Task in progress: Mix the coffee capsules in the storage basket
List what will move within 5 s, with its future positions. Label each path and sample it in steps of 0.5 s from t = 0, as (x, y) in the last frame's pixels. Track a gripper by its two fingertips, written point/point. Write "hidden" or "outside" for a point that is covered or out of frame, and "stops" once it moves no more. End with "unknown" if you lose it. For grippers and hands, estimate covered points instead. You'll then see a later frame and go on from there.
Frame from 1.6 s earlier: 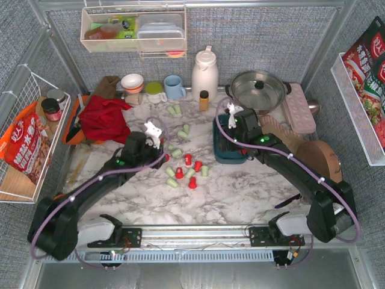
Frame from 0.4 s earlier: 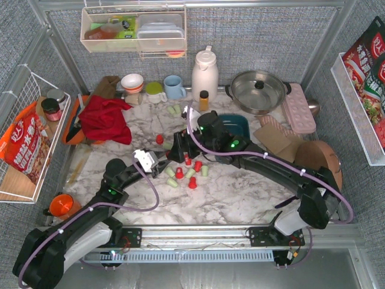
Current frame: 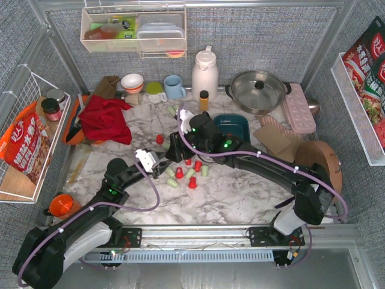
red coffee capsule: hidden hidden (140, 165) (140, 165) (140, 167) (141, 167) (148, 159) (156, 152) (165, 149) (167, 152) (167, 153)
robot's left gripper: (172, 153)/(175, 158) (166, 143)/(179, 162) (134, 135)/(156, 138) (136, 157)/(154, 162) (133, 165)/(148, 169) (136, 168)/(146, 171) (139, 167)/(147, 169) (154, 153)/(161, 156) (164, 146)/(170, 153) (168, 149)/(174, 156) (169, 149)/(175, 156)
robot's right gripper: (166, 156)/(174, 151) (178, 152)/(186, 147) (224, 142)/(233, 141) (225, 147)/(240, 145) (224, 147)/(240, 144) (224, 146)/(240, 143) (224, 145)/(240, 143) (224, 145)/(240, 142) (190, 146)/(204, 139) (170, 151)/(182, 143) (167, 152)/(172, 149)

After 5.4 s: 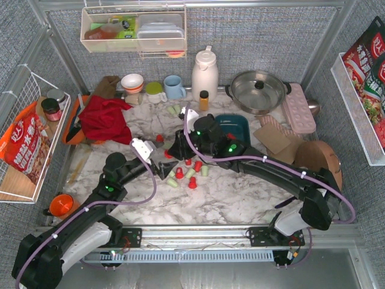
red coffee capsule: (168, 154) hidden hidden hidden (224, 145) (224, 145) (224, 145) (224, 145) (224, 145) (224, 145) hidden
pale green coffee capsule: (170, 172) (170, 172) (170, 172) (170, 172) hidden hidden hidden hidden hidden (171, 155) (171, 154)
robot's left gripper: (164, 144)/(178, 161) (161, 138)/(177, 152) (163, 143)/(178, 154) (166, 156)/(180, 166) (164, 166)/(177, 177) (161, 167)/(172, 177) (166, 168)/(176, 178) (168, 167)/(174, 173) (167, 156)/(174, 164) (170, 151)/(176, 161) (170, 152)/(177, 161)
robot's right gripper: (169, 151)/(172, 149) (210, 140)/(214, 138) (230, 144)/(235, 143) (226, 148)/(235, 145) (226, 146)/(239, 142) (226, 146)/(238, 142) (225, 146)/(238, 143) (225, 146)/(238, 142) (220, 140)/(233, 137) (183, 149)/(193, 143) (171, 157)/(179, 151)

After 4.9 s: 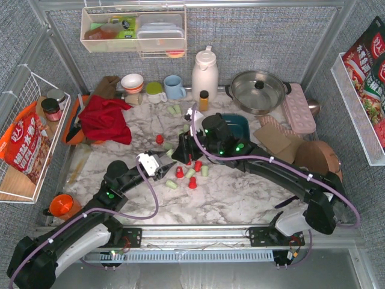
pale green coffee capsule: (171, 154) hidden hidden hidden hidden hidden hidden hidden (236, 154) hidden hidden
pale green coffee capsule: (171, 184) (171, 184) (171, 184) (171, 184) (171, 184) hidden hidden hidden hidden (188, 154) hidden
robot's left gripper: (170, 152)/(177, 161) (170, 152)/(177, 161) (168, 142)/(182, 160) (170, 149)/(184, 164) (167, 167)/(180, 179) (164, 177)/(177, 191) (165, 178)/(176, 188) (168, 179)/(176, 186) (171, 161)/(180, 169) (185, 149)/(191, 160) (189, 150)/(194, 162)
robot's right gripper: (172, 156)/(180, 150) (170, 158)/(173, 156) (191, 146)/(195, 144) (233, 142)/(238, 141) (227, 147)/(239, 143) (225, 147)/(238, 143) (225, 147)/(238, 143) (225, 146)/(238, 142) (219, 139)/(231, 135) (196, 152)/(207, 145) (187, 156)/(197, 151)

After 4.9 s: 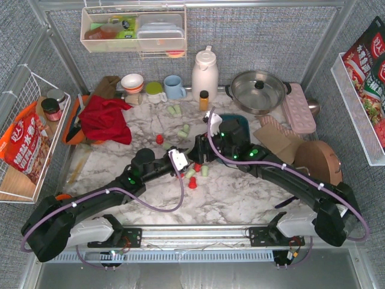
red coffee capsule: (179, 173) (179, 173) (179, 173) hidden (181, 175) (181, 175) (180, 174) (180, 174) (180, 175) hidden (187, 160)
robot's left gripper: (189, 150)/(194, 162) (188, 149)/(194, 162) (188, 144)/(198, 164) (183, 161)/(188, 180) (177, 169)/(181, 185) (176, 164)/(181, 182) (170, 140)/(183, 157) (176, 161)/(182, 180) (181, 168)/(181, 185) (183, 171)/(182, 184) (182, 169)/(182, 179)
robot's right gripper: (188, 155)/(198, 150) (187, 156)/(190, 155) (216, 142)/(221, 141) (230, 144)/(242, 143) (229, 145)/(242, 144) (228, 145)/(241, 143) (228, 144)/(241, 142) (229, 143)/(241, 141) (229, 144)/(242, 142) (228, 145)/(241, 143) (226, 145)/(239, 143)

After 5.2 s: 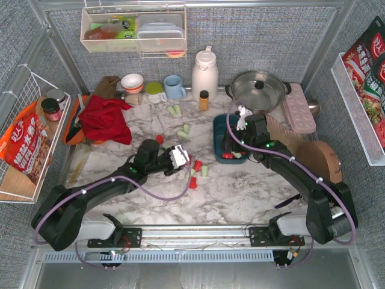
red coffee capsule: (187, 160) (189, 150) (190, 150) hidden hidden (237, 153) stops
robot's left gripper: (181, 156)/(185, 166) (190, 145)/(195, 155) (194, 148)/(198, 158) (194, 141)/(203, 161) (193, 140)/(205, 156) (175, 158)/(192, 163) (186, 173)/(204, 175) (195, 176)/(205, 178) (186, 180)/(198, 182) (189, 185)/(196, 186) (200, 160)/(207, 161)
robot's right gripper: (220, 145)/(232, 143) (194, 152)/(205, 149) (189, 152)/(196, 150) (195, 150)/(198, 149) (232, 139)/(236, 139) (230, 143)/(239, 142) (232, 146)/(241, 145) (233, 143)/(242, 142) (231, 143)/(241, 142) (231, 143)/(240, 143) (228, 140)/(237, 140)

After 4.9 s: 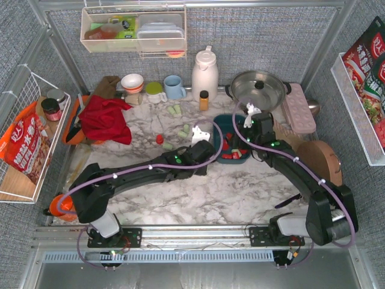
red coffee capsule: hidden hidden hidden hidden (228, 153) (237, 153) (239, 154) hidden hidden hidden hidden
pale green coffee capsule: hidden (191, 173) (191, 173) (191, 173) (191, 173) hidden hidden hidden hidden hidden (211, 157)
robot's left gripper: (198, 165)/(205, 166) (210, 148)/(216, 152) (215, 149)/(221, 154) (209, 144)/(225, 157) (190, 149)/(209, 156) (176, 168)/(193, 170) (185, 174)/(193, 176) (193, 174)/(198, 177) (204, 162)/(208, 166) (205, 158)/(210, 162) (195, 151)/(212, 163)
robot's right gripper: (229, 141)/(238, 140) (222, 141)/(230, 140) (212, 149)/(217, 147) (215, 150)/(219, 149) (232, 144)/(237, 143) (233, 143)/(241, 142) (233, 143)/(242, 142) (224, 143)/(234, 141) (203, 154)/(214, 150) (202, 158)/(211, 156) (206, 153)/(212, 151)

